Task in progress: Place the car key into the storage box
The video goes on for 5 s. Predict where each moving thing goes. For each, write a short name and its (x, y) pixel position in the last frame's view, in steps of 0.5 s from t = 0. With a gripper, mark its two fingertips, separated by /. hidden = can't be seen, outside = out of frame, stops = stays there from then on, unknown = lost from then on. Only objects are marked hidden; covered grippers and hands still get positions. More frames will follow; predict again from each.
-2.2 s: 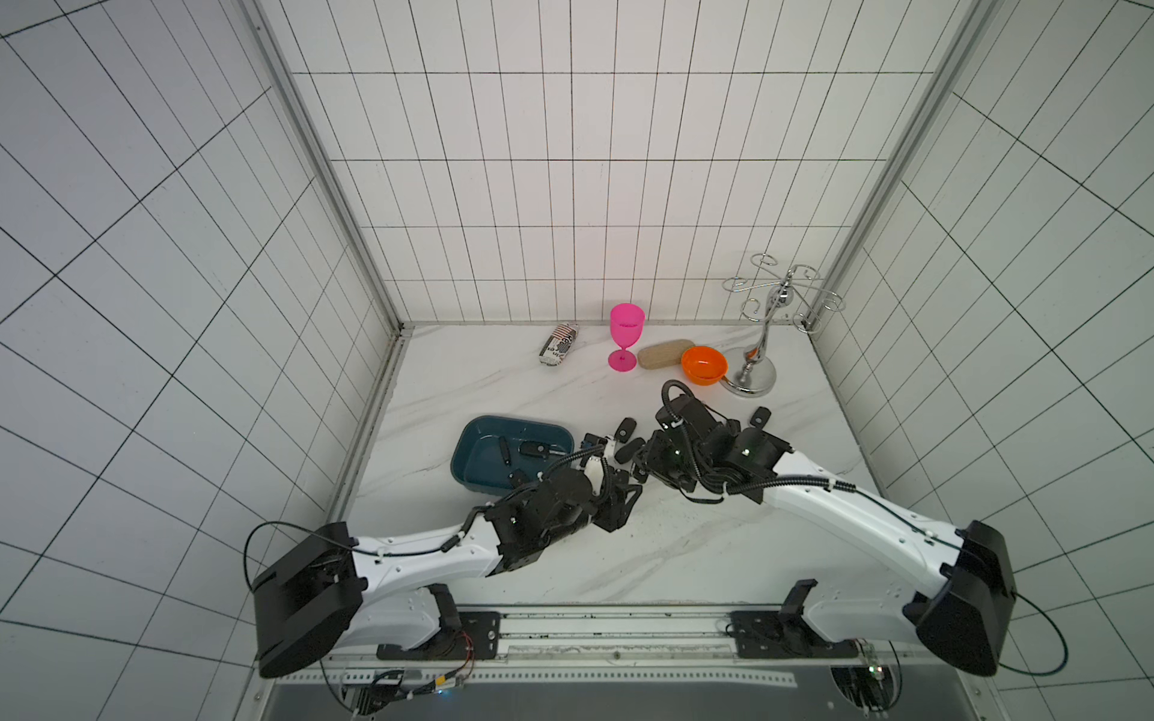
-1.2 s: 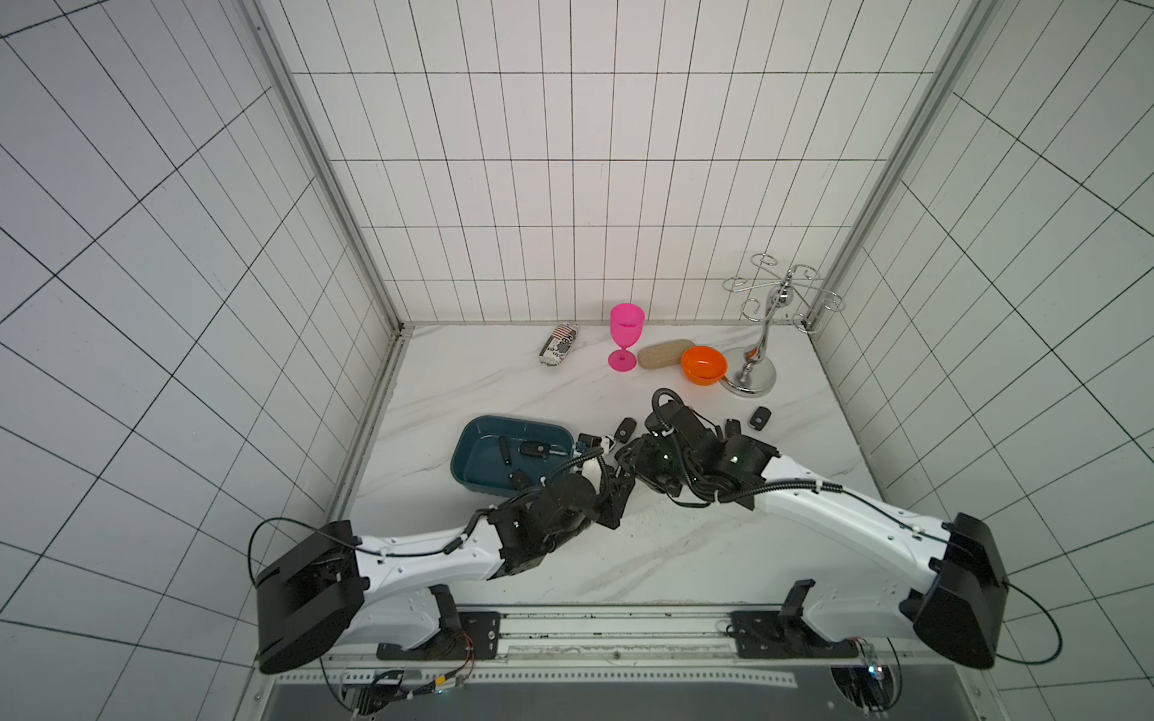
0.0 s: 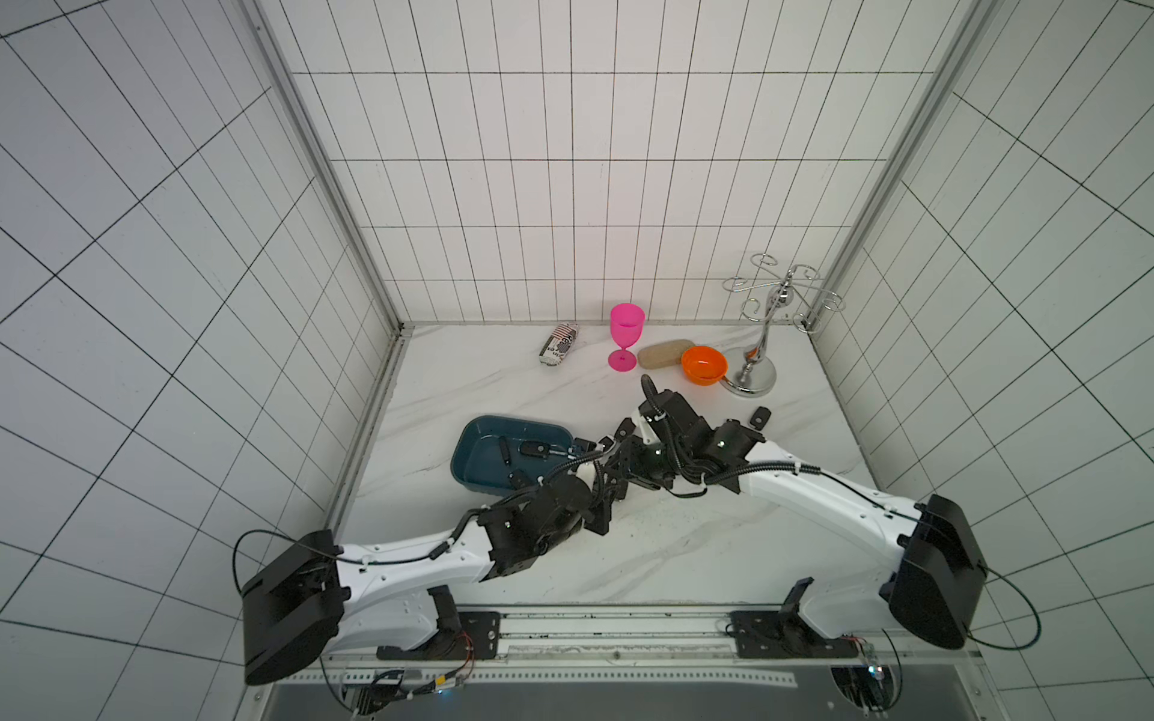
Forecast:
black car key with silver trim: (613, 472) (571, 470) (536, 472) (521, 479) stops
robot's left gripper: (610, 484)/(616, 486) (584, 468)/(589, 469) (520, 447)/(525, 446) (508, 457)/(513, 455) (502, 469)/(523, 462) (494, 461)/(535, 450) (491, 448)/(534, 436) (491, 450)/(534, 438) (493, 452)/(535, 440) (499, 454)/(541, 443) (529, 458)/(565, 450)
robot's right gripper: (603, 472)/(617, 478) (599, 469)/(620, 479) (636, 466)/(671, 468) (650, 491)/(687, 480) (619, 506)/(654, 490) (611, 511)/(647, 489) (610, 509)/(643, 487) (608, 504)/(637, 488) (608, 497)/(633, 485) (614, 494)/(631, 487) (642, 493)/(656, 486)

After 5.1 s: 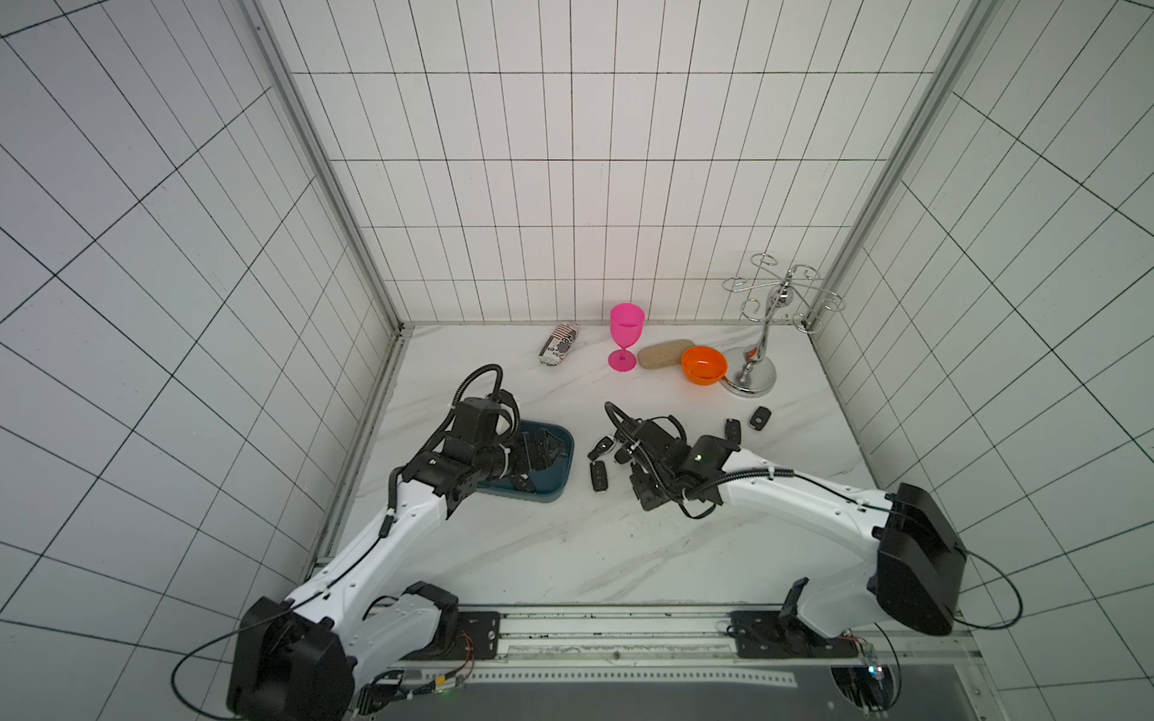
black car key: (642, 485) (585, 463) (537, 473) (519, 481) (519, 481) (519, 481) hidden hidden hidden hidden hidden
robot's left gripper: (525, 455)/(562, 445) (427, 421)/(466, 395) (434, 436)/(461, 406) (438, 438)/(465, 409) (438, 438)/(465, 409) (524, 436)/(564, 428) (591, 489)/(638, 492) (583, 489)/(629, 489) (578, 481)/(619, 477) (584, 484)/(620, 481) (593, 482)/(616, 480)
robot's right gripper: (640, 489)/(654, 482) (572, 461)/(585, 454) (540, 473)/(552, 464) (526, 476)/(545, 461) (516, 467)/(539, 447) (624, 393)/(660, 381) (685, 424)/(724, 419) (732, 429)/(772, 438) (760, 428)/(798, 448) (766, 428)/(798, 451) (772, 414)/(795, 432)

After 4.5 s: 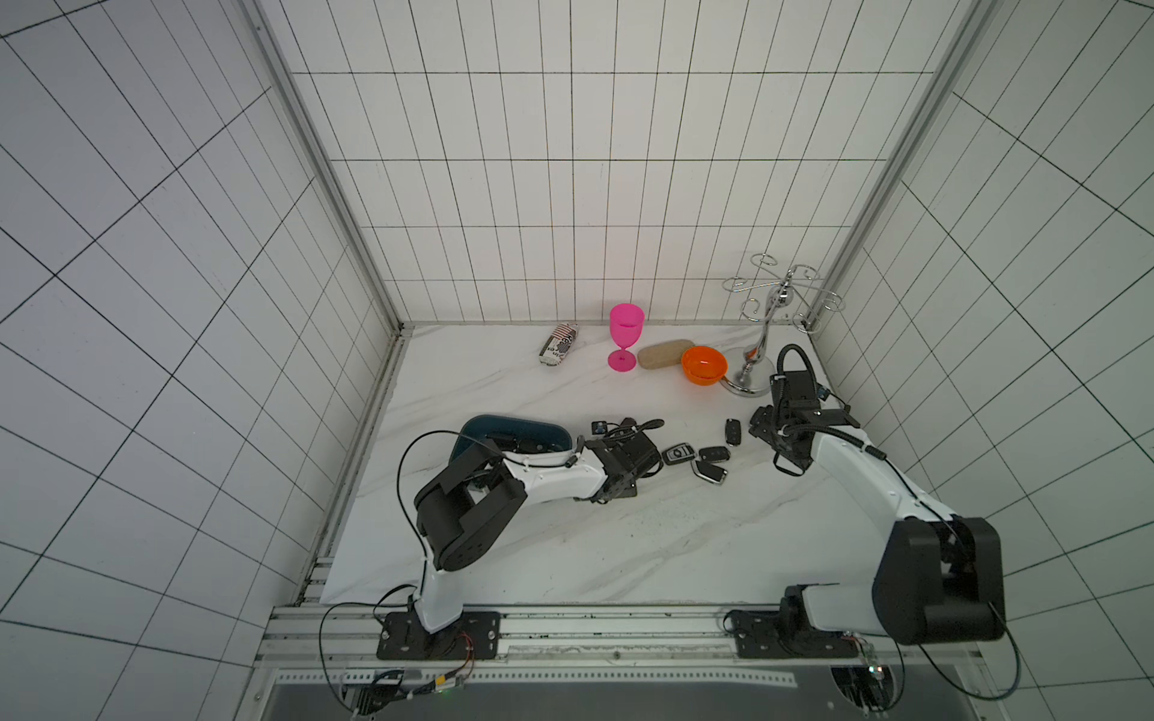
rounded black car key: (759, 418) (759, 418) (759, 418) (758, 417) (756, 415) (756, 415) (744, 412) (728, 413) (709, 420) (674, 440) (644, 456)
robot's left gripper: (584, 484)/(620, 481) (593, 482)/(616, 480) (604, 482)/(615, 481) (605, 481)/(616, 480) (616, 501)/(629, 502) (534, 441)/(546, 438) (507, 466)/(519, 463) (516, 472)/(527, 468) (513, 468)/(539, 461) (551, 452)/(582, 444) (599, 465)/(618, 451)
robot's right gripper: (766, 428)/(798, 451) (772, 414)/(795, 432) (760, 411)/(784, 429) (753, 410)/(776, 426) (754, 419)/(767, 427) (755, 417)/(767, 425) (746, 412)/(760, 420) (726, 410)/(741, 416) (699, 424)/(714, 427) (659, 456)/(672, 453) (642, 474)/(654, 468)

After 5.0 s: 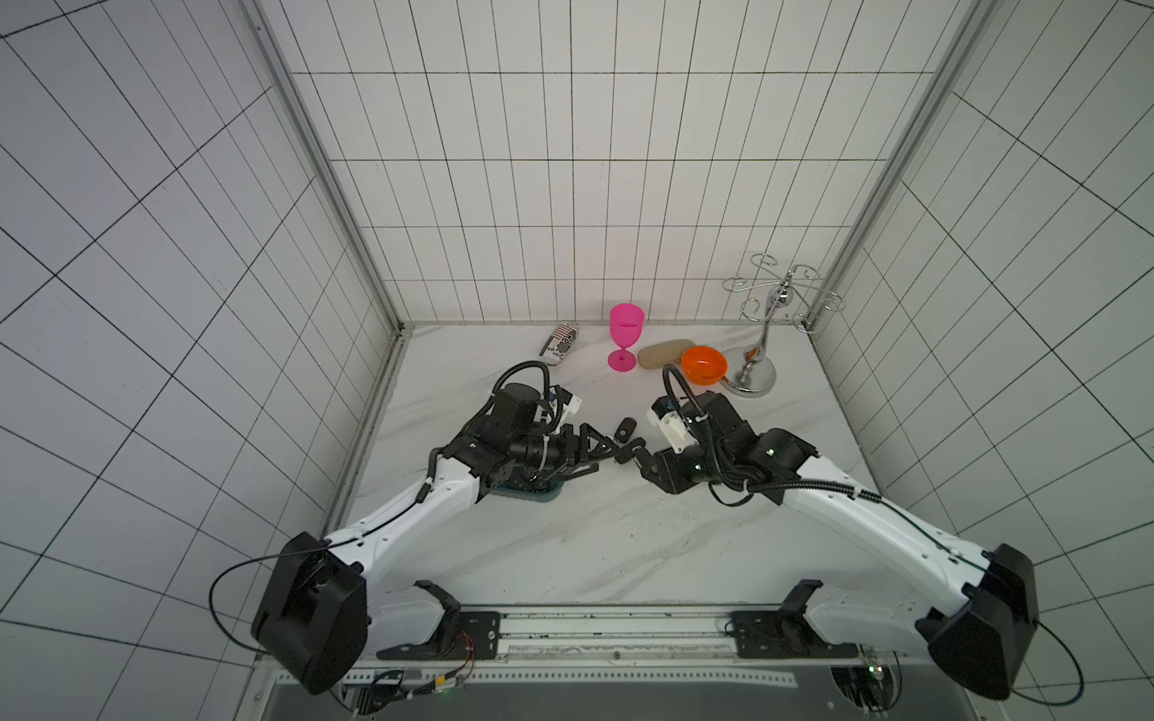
rounded black car key: (644, 456) (627, 458) (614, 459) (605, 460) (601, 462) (562, 456) (536, 459) (524, 461) stops
robot's left gripper: (599, 465)/(618, 451) (605, 472)/(620, 458) (610, 467)/(620, 457) (614, 466)/(617, 462) (611, 468)/(614, 465) (535, 441)/(538, 438) (511, 459)/(516, 457) (506, 468)/(527, 460) (502, 457)/(536, 444) stops
robot's right gripper: (642, 474)/(654, 468) (631, 478)/(644, 471) (619, 478)/(632, 470) (610, 480)/(623, 472) (604, 483)/(629, 468) (649, 454)/(686, 442) (694, 445)/(736, 442) (704, 442)/(745, 445) (712, 421)/(751, 428) (710, 432)/(746, 440) (717, 436)/(749, 446)

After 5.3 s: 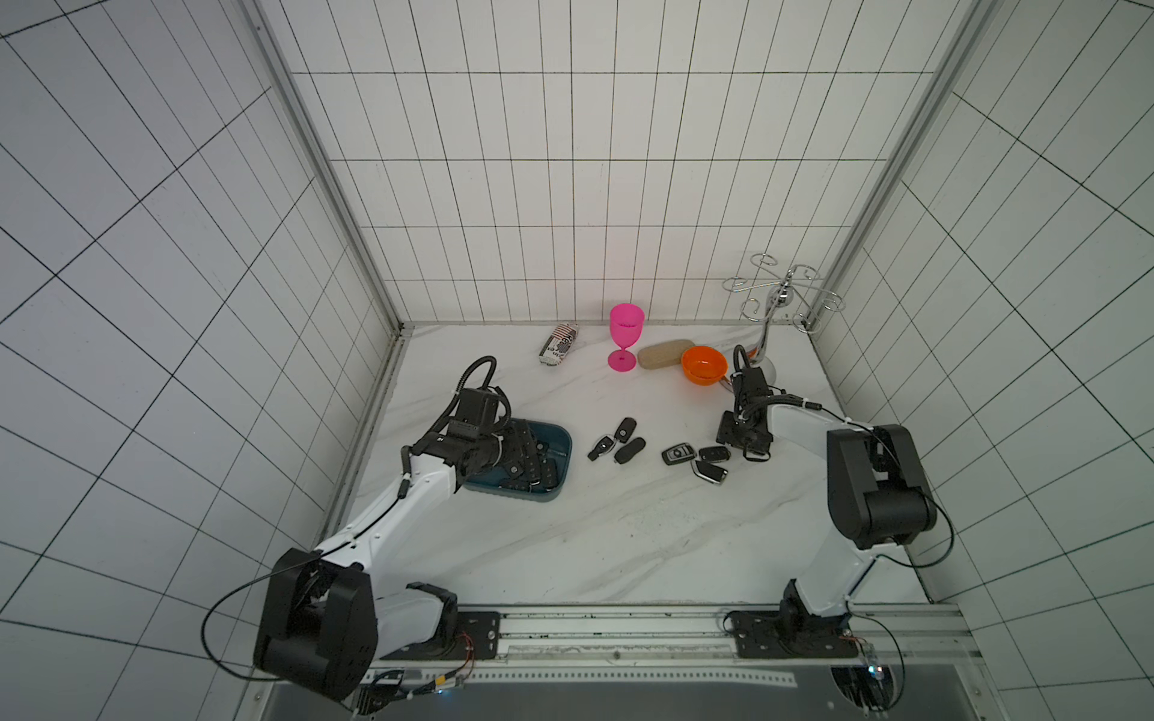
rectangular black car key: (732, 431) (729, 428) (729, 421) (712, 421) (681, 430) (666, 439) (656, 449) (652, 451) (647, 449) (605, 440) (541, 440)
robot's left gripper: (501, 452)/(535, 439) (505, 455)/(537, 442) (517, 448)/(548, 435) (528, 439)/(558, 426) (559, 419)/(585, 404) (582, 420)/(605, 406) (626, 440)/(649, 428) (652, 454)/(665, 448) (658, 458)/(663, 456) (613, 437)/(618, 434) (527, 445)/(535, 444)
robot's right gripper: (722, 437)/(746, 445) (727, 437)/(740, 442) (724, 432)/(738, 436) (707, 428)/(721, 430) (675, 444)/(689, 444) (664, 457)/(679, 455) (652, 469)/(667, 465) (650, 468)/(664, 464) (644, 469)/(666, 464) (645, 466)/(684, 458) (689, 450)/(739, 448)

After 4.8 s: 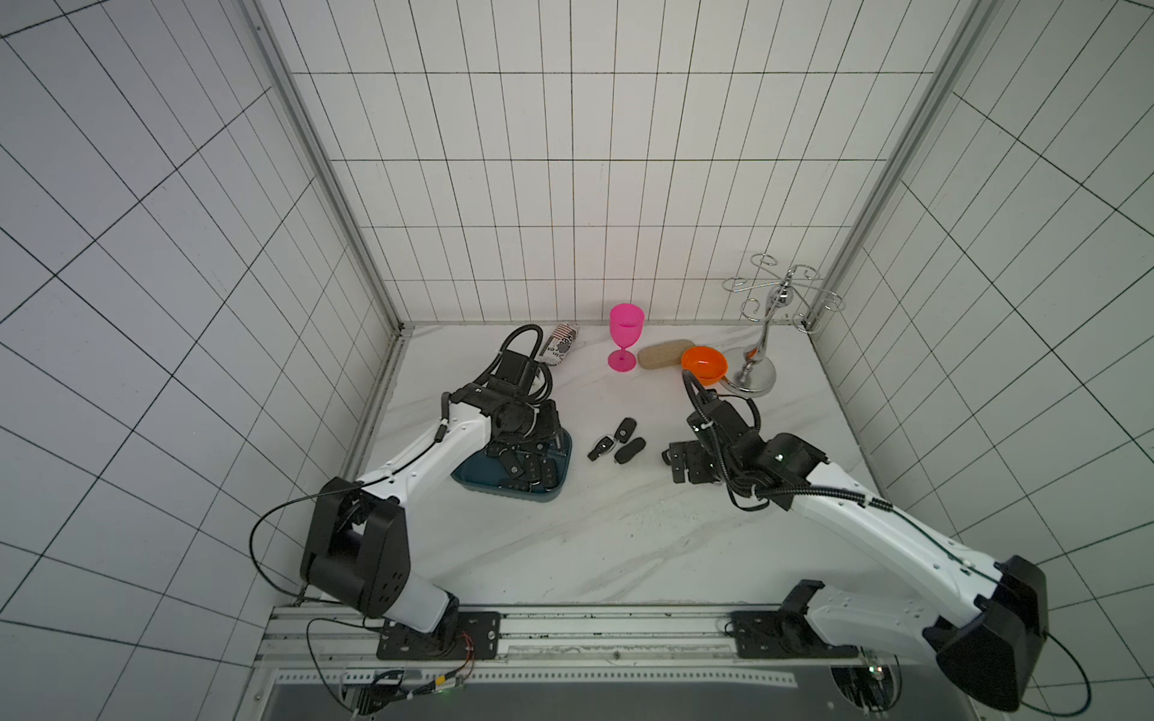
rectangular black car key: (550, 429) (526, 456) (527, 456) (528, 456) (528, 456) (528, 456) (528, 456) (528, 456) (528, 456) (528, 456) hidden
oval black car key: hidden hidden hidden (714, 452) (714, 452) (712, 452) (707, 447) (683, 432) (589, 454) (547, 468) (528, 463)
robot's left gripper: (552, 432)/(561, 430) (519, 452)/(529, 450) (509, 458)/(546, 454) (510, 460)/(552, 454) (511, 460)/(552, 454) (513, 459)/(554, 453) (514, 460)/(554, 453) (508, 456)/(547, 447) (446, 440)/(480, 417) (442, 437)/(470, 414) (435, 440)/(465, 416)
robot's right gripper: (673, 456)/(722, 451) (701, 446)/(751, 447) (698, 461)/(744, 465) (699, 447)/(744, 454) (697, 449)/(737, 457) (697, 454)/(733, 460) (698, 454)/(728, 460) (681, 435)/(712, 434) (580, 451)/(609, 438) (541, 473)/(565, 454) (524, 474)/(546, 454)

